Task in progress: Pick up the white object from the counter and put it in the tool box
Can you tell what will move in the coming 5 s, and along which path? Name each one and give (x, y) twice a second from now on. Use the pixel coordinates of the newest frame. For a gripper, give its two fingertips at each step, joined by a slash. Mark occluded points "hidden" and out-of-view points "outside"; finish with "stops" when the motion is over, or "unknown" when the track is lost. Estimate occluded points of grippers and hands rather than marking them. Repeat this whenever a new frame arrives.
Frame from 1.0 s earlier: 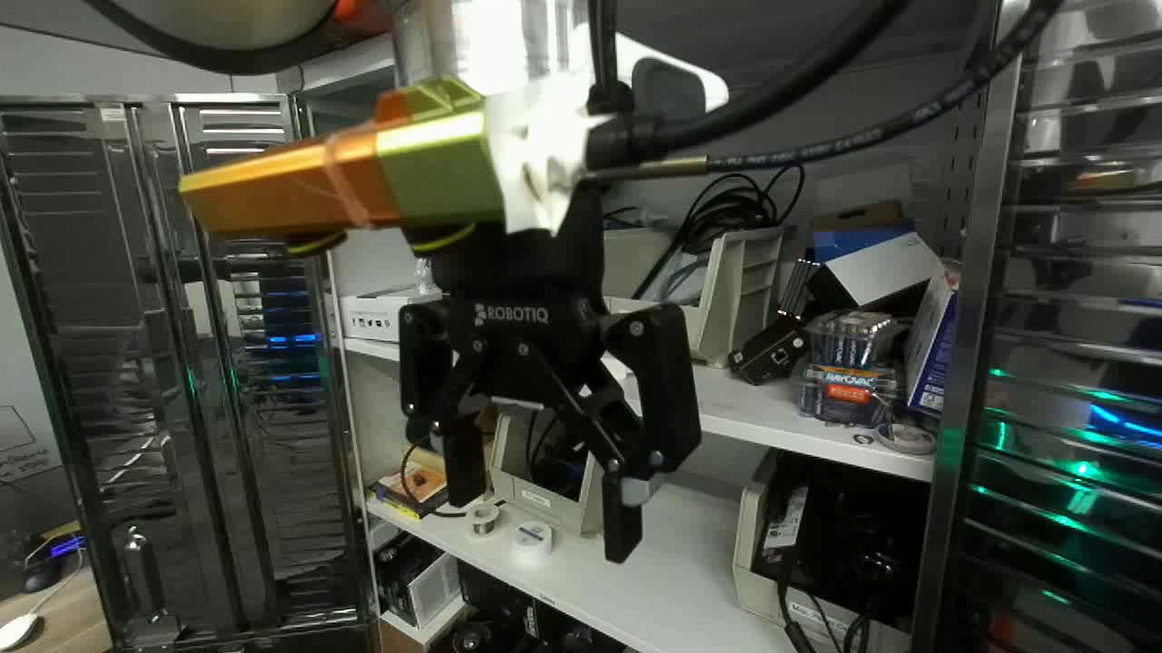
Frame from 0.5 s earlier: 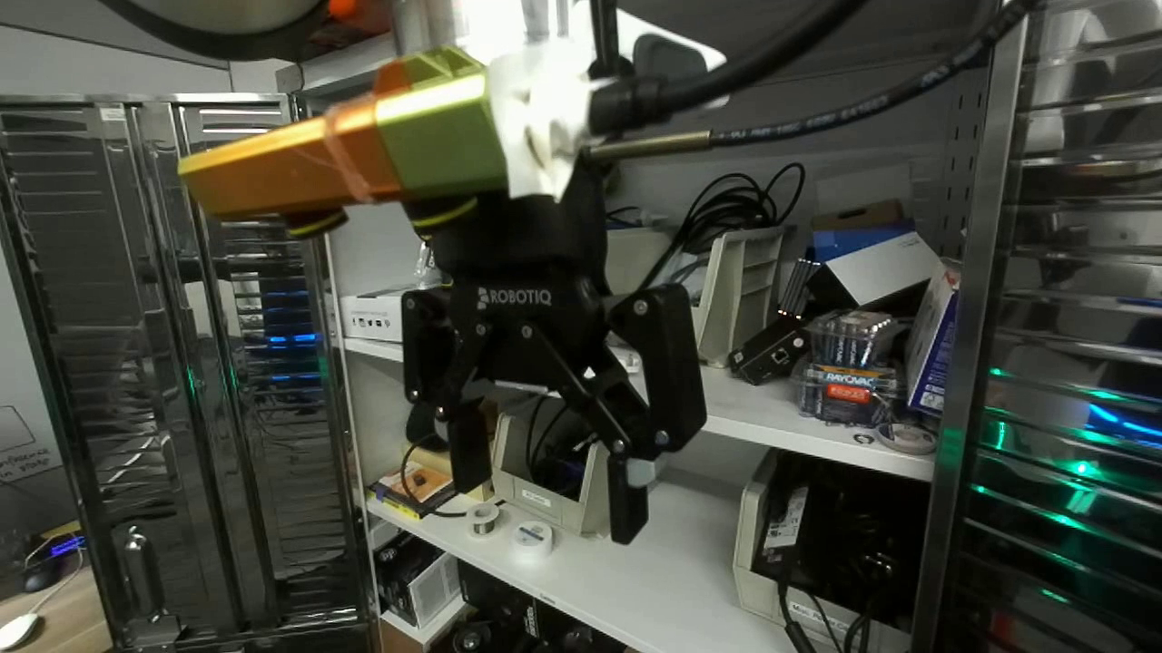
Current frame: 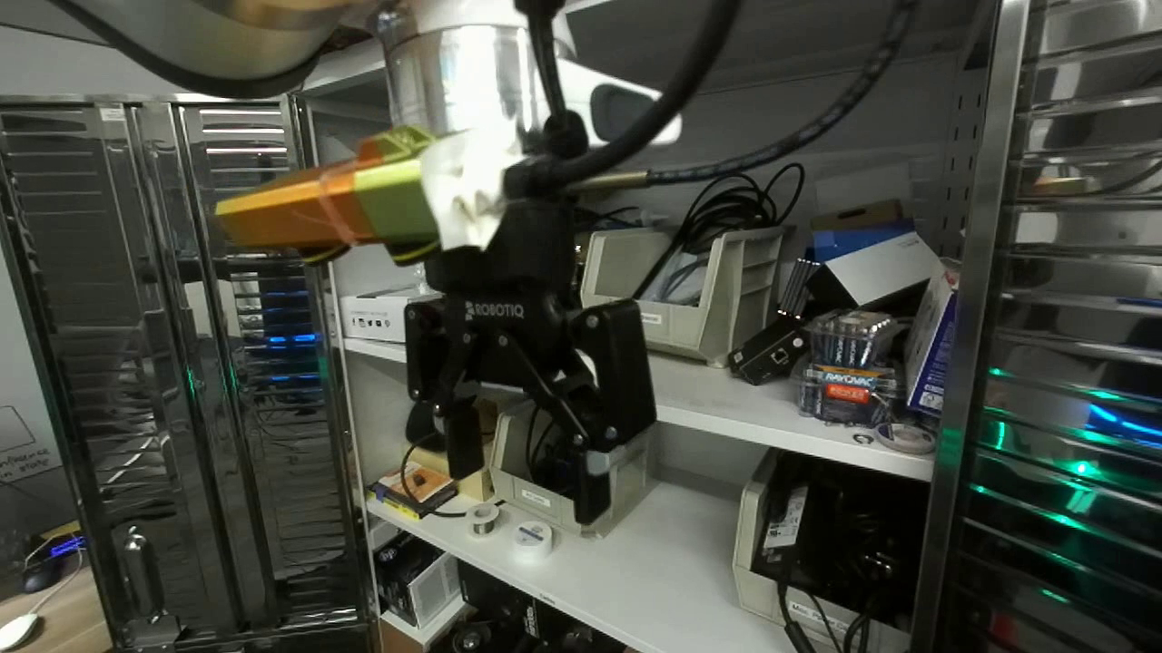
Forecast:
white power adapter: (606, 366) (606, 366) (606, 366) (606, 366) (606, 366) (606, 366) (606, 366) (608, 368) (617, 365) (631, 330) (655, 267)
gripper: (594, 516)/(475, 479) (522, 467)/(470, 425) (584, 404)/(556, 363) (607, 374)/(590, 336) (604, 364)/(593, 329) (610, 370)/(601, 338) (614, 386)/(603, 355) (605, 386)/(598, 368) (614, 386)/(611, 380) (627, 339)/(622, 333) (647, 271)/(641, 264)

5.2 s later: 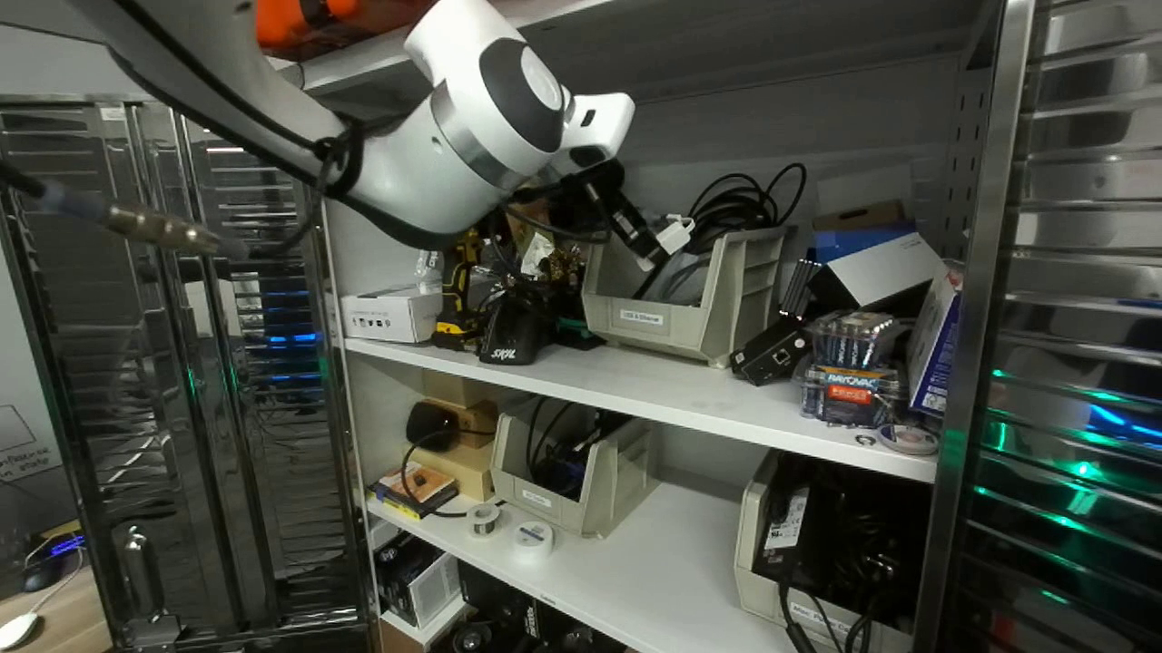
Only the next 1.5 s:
white power adapter: (665, 241) (686, 259) (679, 296) (679, 296)
gripper: (663, 259)/(657, 252) (694, 238)/(685, 224) (687, 235)/(667, 200) (621, 291)/(602, 256)

